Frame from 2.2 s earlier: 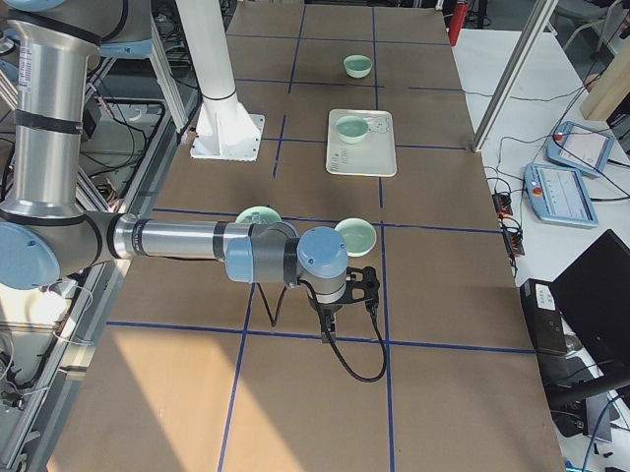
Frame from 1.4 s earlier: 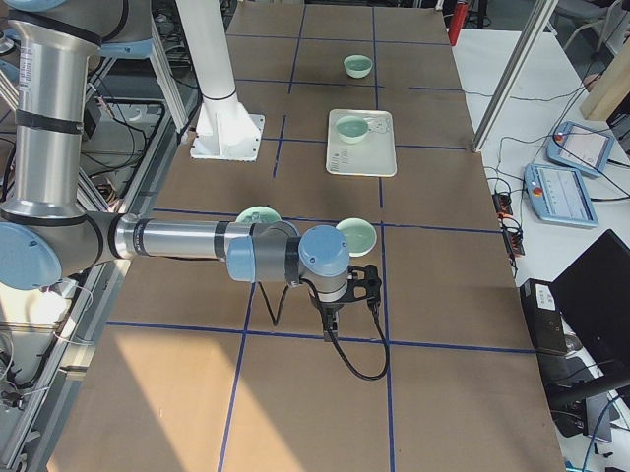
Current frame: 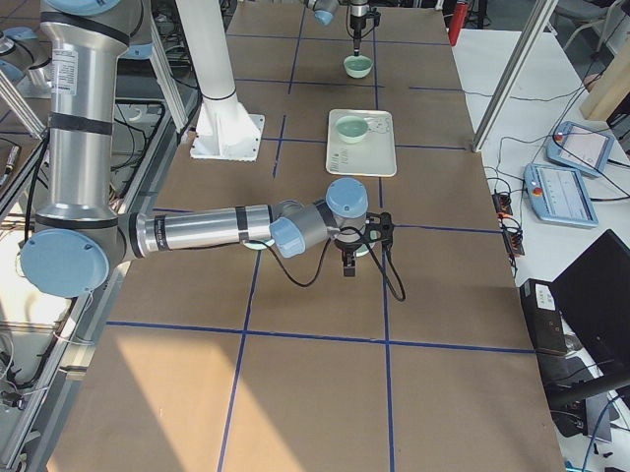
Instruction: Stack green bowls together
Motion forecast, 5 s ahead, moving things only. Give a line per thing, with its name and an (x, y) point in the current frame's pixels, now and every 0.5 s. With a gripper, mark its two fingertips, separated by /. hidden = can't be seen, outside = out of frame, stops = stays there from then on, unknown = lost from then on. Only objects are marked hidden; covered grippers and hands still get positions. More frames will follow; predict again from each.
light green bowl: (357, 66) (357, 66) (357, 65) (356, 63) (355, 61) (356, 71) (356, 83) (355, 95) (351, 110) (349, 119) (351, 123)
robot's left gripper: (356, 46)/(355, 54) (355, 50)/(354, 57) (354, 56)/(354, 60) (353, 59)/(353, 59) (352, 54)/(352, 54) (359, 54)/(359, 54) (356, 68)/(356, 68) (348, 89)/(348, 89) (341, 105)/(341, 106) (344, 110)/(344, 110) (344, 106)/(347, 110)
robot's right gripper: (348, 243)/(349, 274) (350, 228)/(350, 255) (349, 219)/(350, 244) (350, 219)/(351, 244) (353, 234)/(353, 259) (354, 244)/(354, 267) (354, 251)/(354, 261) (354, 249)/(354, 251) (366, 240)/(366, 241) (370, 236)/(370, 238) (372, 230)/(372, 232)

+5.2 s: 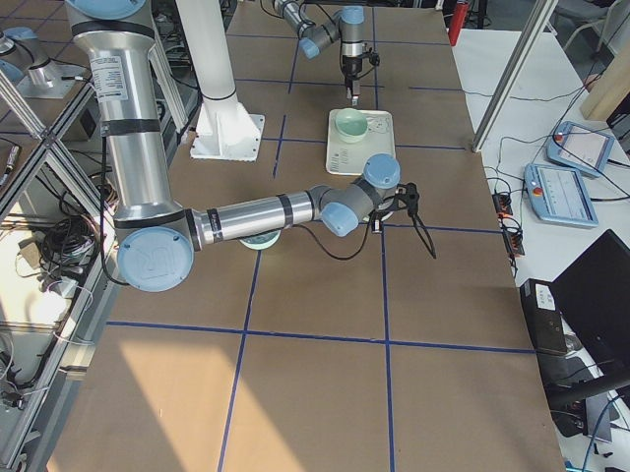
light green bowl: hidden (378, 164) (370, 148) (361, 130) (356, 120) stops
robot's left gripper: (347, 99)/(351, 106) (362, 74)/(366, 81) (372, 41)/(373, 50) (375, 23)/(373, 32) (375, 21)/(373, 30) (375, 21)/(373, 30) (375, 21)/(373, 30) (375, 13)/(372, 23) outside/(371, 5) outside outside
robot's right gripper: (374, 223)/(374, 224) (376, 179)/(376, 181) (367, 141)/(367, 142) (360, 129)/(360, 130) (354, 128)/(354, 129) (354, 123)/(353, 131) (358, 115)/(355, 135) (367, 132)/(366, 151) (375, 183)/(383, 204) (381, 256)/(392, 285) (360, 308)/(369, 343)

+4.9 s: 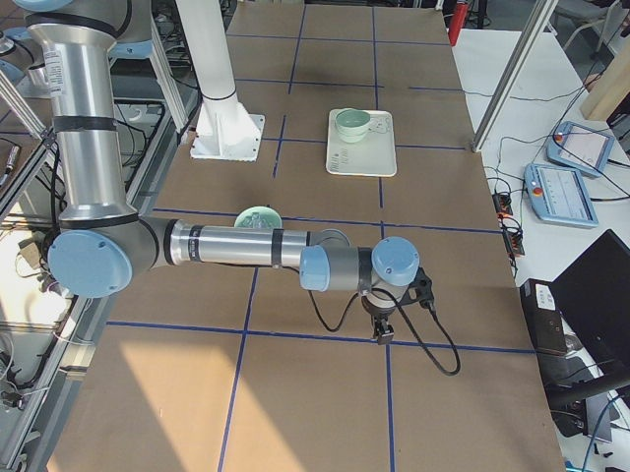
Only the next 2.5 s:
robot's right gripper: (363, 305)/(372, 340) (351, 312)/(356, 348) (346, 307)/(350, 343) stops

